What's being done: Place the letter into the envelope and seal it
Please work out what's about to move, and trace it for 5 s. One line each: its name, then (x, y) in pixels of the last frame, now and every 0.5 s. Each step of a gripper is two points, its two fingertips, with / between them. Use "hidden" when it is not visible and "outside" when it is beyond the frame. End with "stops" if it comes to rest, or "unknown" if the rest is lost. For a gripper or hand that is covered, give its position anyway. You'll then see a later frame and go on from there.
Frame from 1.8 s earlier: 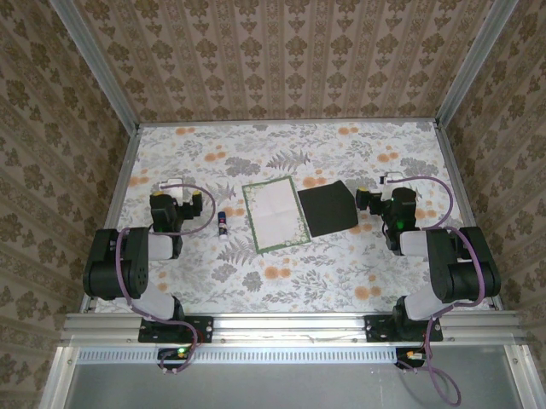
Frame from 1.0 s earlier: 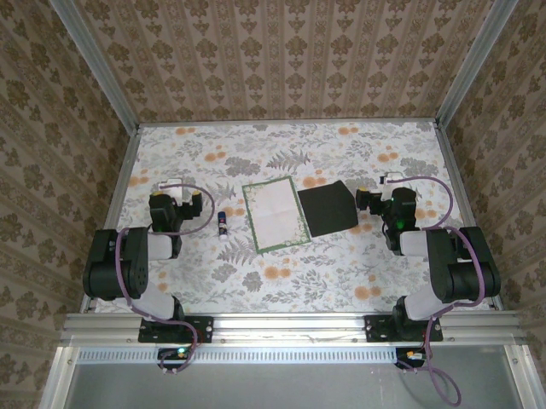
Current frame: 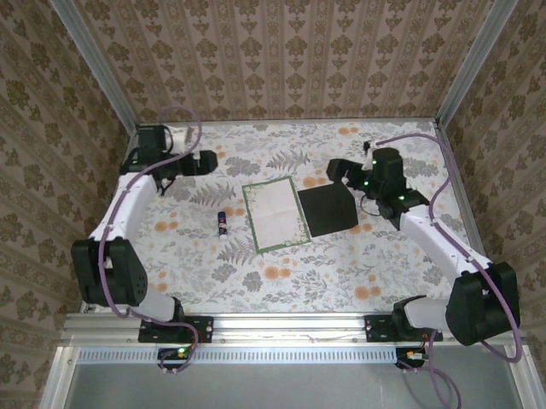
robot's left gripper: (188, 162)/(214, 160) (219, 173)/(242, 171) (231, 182)/(251, 179) (236, 182)/(252, 181) (238, 187)/(253, 187) (242, 187)/(256, 187) stops
robot's right gripper: (332, 164)/(358, 170) (302, 191)/(326, 199) (300, 202)/(324, 212) (304, 204)/(328, 213) (306, 203)/(330, 213) stops

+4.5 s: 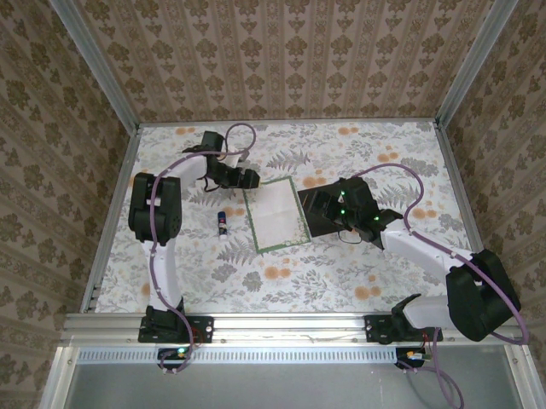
robot's left gripper: (243, 185)/(259, 185) (242, 186)/(258, 186) (243, 188)/(258, 188) (239, 179)/(255, 179) (241, 183)/(257, 183) (243, 186)/(258, 186) (246, 188)/(257, 188) (250, 189)/(256, 189) (252, 191)/(256, 191) (256, 189)/(256, 189) (248, 183)/(249, 183)
robot's right gripper: (309, 202)/(332, 213) (309, 201)/(332, 213) (309, 202)/(333, 213) (310, 203)/(333, 214) (310, 203)/(333, 214) (310, 203)/(333, 214) (310, 204)/(334, 216) (310, 204)/(334, 216) (310, 204)/(334, 216) (311, 205)/(335, 216) (308, 180)/(334, 192)

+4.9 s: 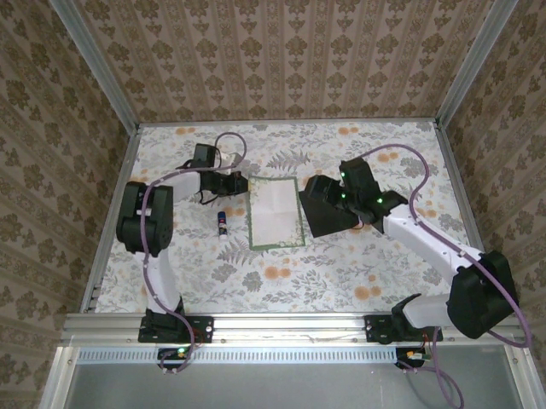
robot's left gripper: (249, 188)/(250, 188) (244, 177)/(245, 177) (237, 186)/(242, 187) (238, 183)/(250, 180) (242, 187)/(254, 184) (245, 188)/(257, 185) (249, 185)/(256, 184) (255, 184)/(255, 184) (252, 179)/(252, 179) (251, 180)/(251, 180) (258, 185)/(259, 185)
robot's right gripper: (311, 187)/(336, 199) (302, 171)/(325, 184) (293, 164)/(314, 180) (297, 185)/(319, 200) (300, 190)/(320, 206) (301, 192)/(322, 208) (303, 193)/(324, 208) (305, 190)/(325, 206) (304, 178)/(324, 194) (296, 170)/(316, 185) (290, 164)/(310, 181)

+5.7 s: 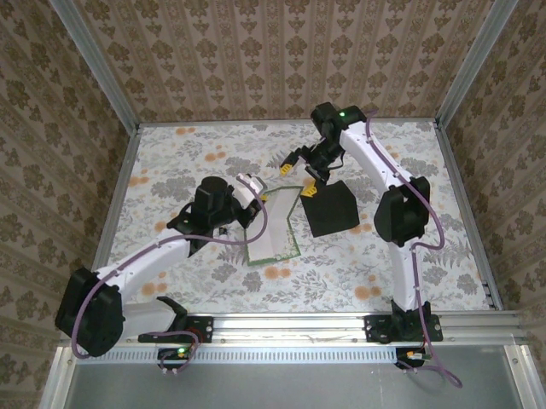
white letter with green border: (272, 224) (272, 224) (272, 224) (272, 224) (271, 224) (274, 223) (282, 211) (281, 200) (266, 174) (256, 165) (253, 162)
black envelope: (328, 209) (328, 209) (328, 209) (328, 209) (328, 209) (328, 209) (332, 207) (338, 203) stops
robot's left gripper: (264, 197)/(265, 197) (266, 199)/(266, 199) (265, 198)/(266, 198) (265, 198)/(265, 199) (265, 198)/(265, 198) (257, 190)/(269, 203) (220, 167)/(248, 183) (211, 163)/(234, 166) (228, 166)/(244, 163) (239, 163)/(248, 159) (243, 159)/(248, 154)
robot's right gripper: (284, 176)/(302, 193) (280, 178)/(296, 193) (279, 185)/(291, 196) (281, 187)/(289, 194) (284, 190)/(285, 191) (285, 188)/(286, 188) (290, 176)/(291, 176) (285, 171)/(285, 172) (270, 159)/(271, 159) (264, 156)/(264, 156) (262, 152)/(262, 152)

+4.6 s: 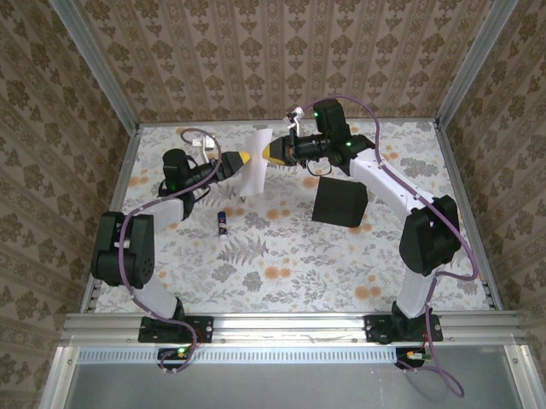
white letter with green border: (254, 164) (253, 162) (252, 156) (254, 153) (256, 153) (257, 152) (258, 151) (259, 149) (259, 148) (263, 147) (270, 146)
robot's left gripper: (241, 161)/(248, 157) (243, 160)/(248, 155) (244, 159)/(248, 156) (245, 154)/(246, 150) (245, 147)/(245, 144) (245, 148)/(245, 145) (245, 143)/(244, 142) (245, 142)/(245, 141) (245, 141)/(245, 141) (248, 140)/(248, 140) (255, 139)/(255, 139)
robot's right gripper: (263, 155)/(263, 156) (262, 152)/(262, 152) (261, 146)/(261, 146) (261, 143)/(261, 143) (268, 151)/(268, 152) (273, 149)/(273, 149) (277, 149)/(277, 149) (278, 149)/(278, 149) (279, 146)/(284, 150) (280, 147)/(291, 154) (279, 143)/(285, 149)

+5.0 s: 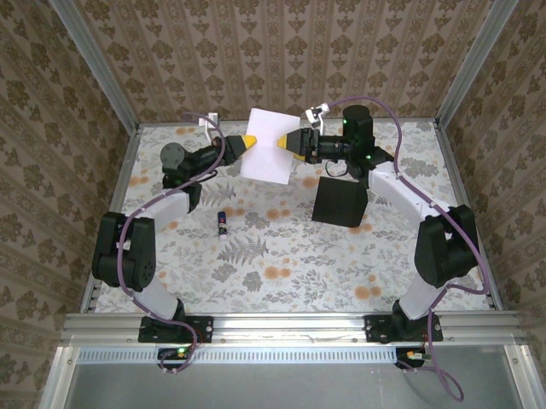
white letter with green border: (270, 146) (269, 150) (268, 155) (266, 159) (264, 154) (262, 149) (259, 147) (256, 145) (252, 142) (247, 139) (244, 138)
robot's left gripper: (255, 139)/(255, 139) (255, 139)/(255, 139) (249, 139)/(248, 137) (247, 138)/(246, 137) (247, 139)/(247, 139) (244, 131)/(244, 131) (241, 129)/(241, 129) (239, 129)/(239, 129) (237, 129)/(237, 129) (229, 126)/(229, 126) (227, 128)/(227, 128)
robot's right gripper: (279, 143)/(285, 149) (281, 149)/(283, 151) (281, 154)/(281, 155) (279, 162)/(279, 162) (277, 161)/(278, 162) (276, 158)/(280, 162) (283, 151)/(291, 159) (292, 147)/(304, 156) (296, 149)/(310, 158) (297, 149)/(310, 163) (287, 158)/(297, 174)

